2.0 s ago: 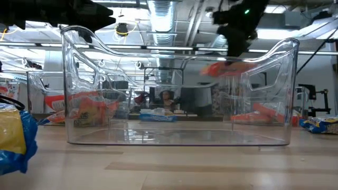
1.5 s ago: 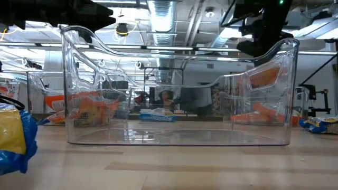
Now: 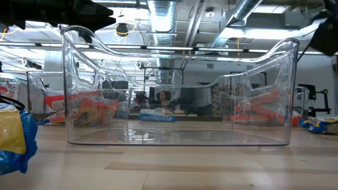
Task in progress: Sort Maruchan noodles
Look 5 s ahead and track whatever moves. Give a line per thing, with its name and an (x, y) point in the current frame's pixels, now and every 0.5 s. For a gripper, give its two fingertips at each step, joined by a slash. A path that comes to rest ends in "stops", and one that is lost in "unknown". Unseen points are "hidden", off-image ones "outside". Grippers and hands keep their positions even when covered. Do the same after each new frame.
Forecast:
orange ramen packet: hidden (327, 128) (271, 118) (264, 119) (242, 118) (234, 118) (229, 118) (204, 118) (187, 118) stops
clear plastic bin: (180, 94) (180, 94) (180, 94) (179, 94) (179, 94) (178, 94) (177, 93) (174, 93) stops
robot's right gripper: outside outside (254, 97)/(254, 97) (279, 95)/(279, 95) (235, 110)/(235, 110) (205, 84)/(205, 84) (249, 106)/(248, 106) (214, 114)/(214, 114) (183, 78)/(184, 79) (179, 78)/(180, 83) (183, 117)/(183, 115)

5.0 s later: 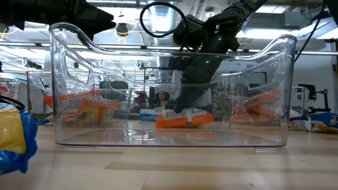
orange ramen packet: (185, 118) (187, 116) (175, 90) (115, 49) (91, 89) stops
robot's left gripper: (116, 24)/(114, 18) (116, 24)/(114, 18) (108, 8)/(106, 1) outside (99, 2)/outside (100, 6)/outside (100, 5)/outside (120, 33)/(122, 29) (151, 81)/(154, 81) (159, 101)/(163, 101) (152, 113)/(156, 113)
robot's right gripper: (183, 117)/(183, 115) (191, 122)/(191, 122) (173, 83)/(173, 83) (120, 40)/(120, 40) (99, 51)/(104, 55) (152, 48)/(157, 51) (192, 22)/(196, 31) (199, 7)/(201, 18) (200, 8)/(202, 18) (201, 11)/(203, 21) (201, 11)/(203, 21)

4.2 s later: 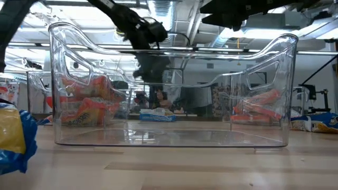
blue soy sauce ramen packet: (158, 115) (157, 115) (156, 116) (149, 115) (142, 115) (137, 115) (137, 114) (136, 107) (147, 76) (146, 42) (153, 41)
robot's left gripper: (158, 90)/(162, 90) (155, 107)/(159, 107) (151, 113)/(152, 113) (153, 91)/(153, 91) (162, 50)/(162, 50) (156, 73)/(158, 72) (146, 110)/(152, 111) (141, 120)/(145, 122) (154, 87)/(154, 87) (175, 17)/(175, 17) outside

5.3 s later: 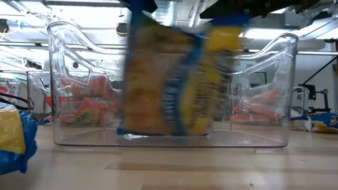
blue soy sauce ramen packet: (180, 77) (190, 87) (194, 91) (194, 91) (194, 91) (201, 93) stops
blue soy sauce ramen packet: (11, 139) (11, 139) (11, 139) (11, 139) (13, 138) (15, 121) (39, 100) (63, 79) (67, 73) (47, 87) (48, 87)
clear plastic bin: (172, 93) (173, 93) (173, 93) (173, 93) (173, 93) (180, 93) stops
robot's left gripper: (154, 9)/(145, 1) (59, 5)/outside outside outside outside outside outside outside (127, 7)/(127, 7) outside (67, 31)/(21, 21)
robot's right gripper: (200, 17)/(203, 27) (200, 18)/(203, 28) (200, 19)/(203, 28) (200, 25)/(204, 33) stops

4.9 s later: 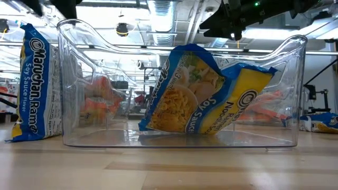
orange ramen packet: (91, 88) (91, 88) (91, 88) (91, 88) (91, 88) (91, 88) (91, 88) (83, 89) stops
blue soy sauce ramen packet: (202, 94) (202, 94) (202, 94) (202, 94) (203, 94) (208, 94) (212, 94) stops
blue soy sauce ramen packet: (47, 87) (50, 88) (50, 99) (46, 118) (47, 118) (50, 119) (51, 118) (32, 104) (33, 92) (35, 87) (33, 37)
clear plastic bin: (181, 93) (181, 93) (181, 93) (182, 93) (183, 93) (188, 93) (192, 93) stops
robot's left gripper: (74, 23)/(43, 15) (69, 41)/(24, 38) (80, 66)/(40, 72) (77, 70)/(56, 73) (50, 87)/(23, 92) (55, 111)/(25, 119) (39, 119)/(20, 124) (19, 97)/(19, 97) (21, 78)/(21, 78) (23, 74)/(23, 74) (3, 41)/(3, 41)

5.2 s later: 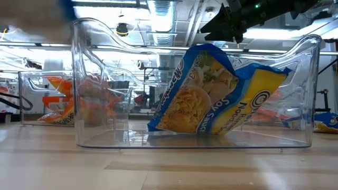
blue soy sauce ramen packet: (214, 94) (214, 94) (214, 94) (219, 99) (226, 106) stops
blue soy sauce ramen packet: (33, 12) (123, 1) (148, 16) (149, 63) (144, 103) stops
blue soy sauce ramen packet: (318, 122) (318, 122) (318, 122) (318, 122) (318, 122) (318, 122) (320, 123) (322, 123) (320, 91) (239, 19) (215, 31)
robot's left gripper: outside outside (132, 6)/(132, 6) (153, 10)/outside outside outside outside outside stops
robot's right gripper: (201, 31)/(205, 39) (201, 31)/(205, 39) (201, 31)/(205, 39) (201, 31)/(205, 39) (217, 36)/(221, 43) (286, 91)/(295, 91) (305, 126)/(315, 118) (317, 133)/(319, 128) (295, 86)/(295, 86) outside outside/(211, 3)

